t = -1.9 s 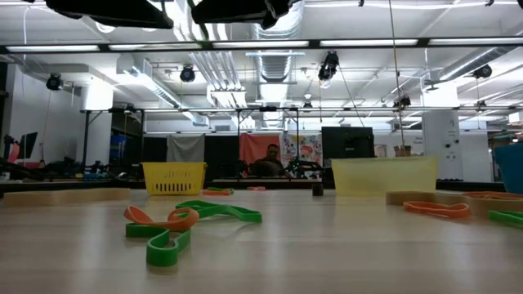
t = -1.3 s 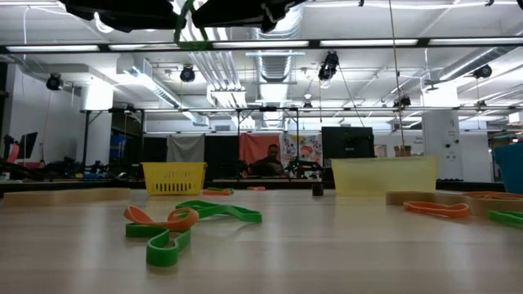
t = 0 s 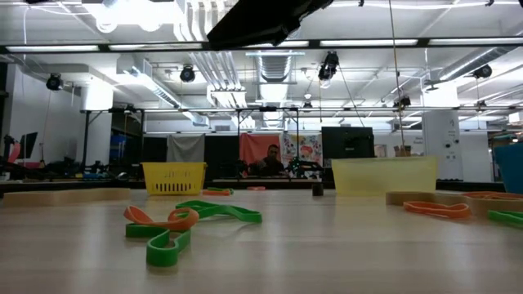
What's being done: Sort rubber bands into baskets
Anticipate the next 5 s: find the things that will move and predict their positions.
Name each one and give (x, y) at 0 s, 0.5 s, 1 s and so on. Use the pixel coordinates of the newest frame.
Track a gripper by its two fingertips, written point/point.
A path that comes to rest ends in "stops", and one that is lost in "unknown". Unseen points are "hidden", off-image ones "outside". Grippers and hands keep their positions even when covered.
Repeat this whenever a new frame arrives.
orange rubber band: (436, 210) (436, 210) (436, 210) (436, 210) (436, 210) (436, 210) (436, 210) (436, 210) (434, 207) (434, 197) (436, 147)
robot's left gripper: outside outside outside outside (62, 15)/(44, 14) (62, 86)/(46, 87) (88, 70)/(77, 72) (96, 70)/(87, 74) (99, 68)/(90, 71) (101, 65)/(93, 69) (103, 65)/(95, 68)
robot's right gripper: (213, 41)/(216, 45) (214, 47)/(217, 51) (213, 46)/(218, 51) (215, 49)/(220, 55) (215, 47)/(222, 58) (358, 144)/(360, 147) (402, 159)/(407, 161) (403, 204)/(413, 202) (412, 224)/(416, 222) (400, 180)/(400, 180) (416, 129)/(416, 129)

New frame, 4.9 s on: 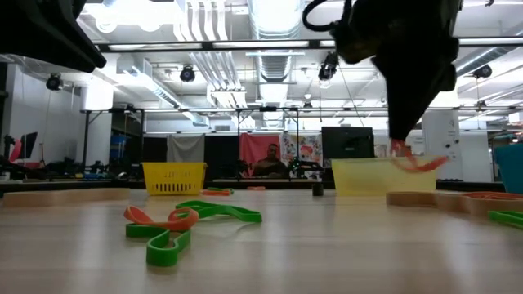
orange rubber band: (419, 158) (502, 104) hidden hidden hidden hidden hidden hidden hidden hidden hidden
robot's left gripper: (103, 65)/(95, 68) (110, 68)/(103, 71) (111, 69)/(105, 72) (113, 70)/(107, 73) (160, 64)/(158, 67) (187, 75)/(186, 78) (195, 81)/(192, 79) (170, 128)/(166, 126) (157, 134)/(153, 135) (108, 151)/(107, 150) (85, 179)/(81, 181)
robot's right gripper: (397, 136)/(397, 136) (485, 85)/(485, 85) outside outside (366, 83)/(365, 84) (351, 89)/(351, 89) (340, 80)/(340, 80) (324, 93)/(326, 94) stops

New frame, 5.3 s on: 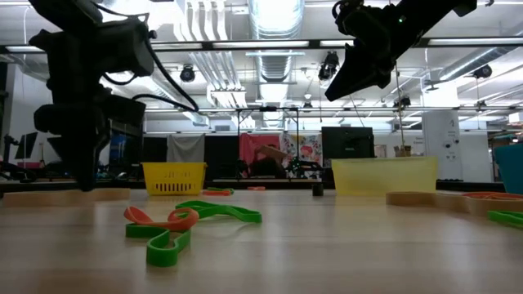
large tan rubber band: (67, 197) (67, 197) (88, 179) (177, 88) (196, 90) (196, 95) (239, 95) (281, 95) (352, 125) (366, 152) hidden
robot's left gripper: (89, 188)/(86, 190) (92, 199)/(90, 201) (122, 166)/(122, 166) (196, 69)/(196, 69) (209, 65)/(209, 65) (209, 66)/(209, 66) (210, 68)/(208, 66) (190, 68)/(185, 66) (180, 77)/(177, 76) (169, 56)/(165, 53) (158, 58)/(153, 55)
robot's right gripper: (327, 94)/(328, 95) (327, 94)/(328, 95) (327, 94)/(328, 95) (281, 63)/(282, 63) (232, 51)/(239, 58) (200, 74)/(213, 80) (213, 85)/(213, 85) (276, 74)/(276, 74) (339, 108)/(339, 108) (367, 136)/(368, 135) (356, 133)/(365, 129)

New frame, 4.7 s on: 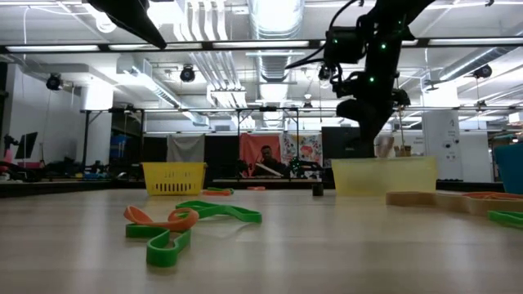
green rubber band: (203, 207) (203, 207) (203, 207) (203, 207) (203, 207) (203, 207) (198, 204) (147, 170) (27, 88) hidden hidden
robot's left gripper: (164, 48)/(160, 43) (153, 71)/(148, 70) (173, 85)/(163, 83) (183, 92)/(172, 87) (201, 148)/(188, 151) (206, 194)/(193, 200) (198, 211)/(197, 212) (183, 164)/(183, 164) (33, 89)/(33, 89) outside outside
robot's right gripper: (367, 140)/(370, 138) (349, 129)/(359, 125) (338, 118)/(344, 118) (342, 104)/(346, 107) (339, 96)/(342, 101) (339, 95)/(342, 101) (340, 96)/(342, 101) (342, 103)/(344, 107) (336, 103)/(339, 107) stops

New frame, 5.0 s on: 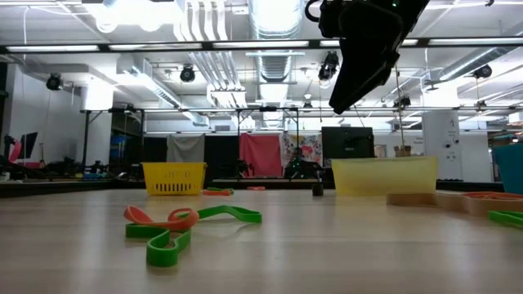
green rubber band: (513, 218) (513, 218) (513, 218) (513, 218) (513, 218) (513, 218) (513, 218) (513, 219) (450, 192) (291, 133) (181, 92)
robot's left gripper: outside outside (22, 36)/outside (40, 12)/(9, 2) (41, 17)/(10, 9) (54, 16)/(27, 10) (58, 16)/(32, 11) (58, 18)/(32, 13) (67, 13)/(43, 9) outside (104, 14)/outside
robot's right gripper: (332, 105)/(336, 109) (335, 102)/(340, 109) (402, 59)/(415, 89) (495, 78)/(514, 92) outside outside outside outside (500, 187)/(500, 187) (309, 118)/(309, 118) (201, 86)/(201, 86)

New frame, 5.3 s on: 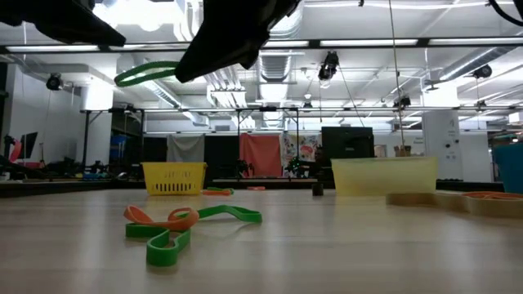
green rubber band: (150, 73) (136, 56) (132, 51) hidden hidden hidden hidden hidden hidden hidden hidden
robot's left gripper: (123, 42)/(102, 31) (140, 63)/(129, 56) (129, 62)/(128, 61) (118, 45)/(118, 45) outside outside outside outside (61, 20)/(25, 24) (126, 50)/(111, 52) (149, 77)/(142, 80)
robot's right gripper: (184, 75)/(184, 75) (169, 60)/(170, 61) (166, 56)/(166, 56) (164, 51)/(169, 58) (194, 53)/(198, 65) (196, 56)/(200, 67) (196, 56)/(200, 67) (225, 81)/(228, 91) (279, 95)/(283, 108) (249, 103)/(256, 104) (229, 124)/(241, 125)

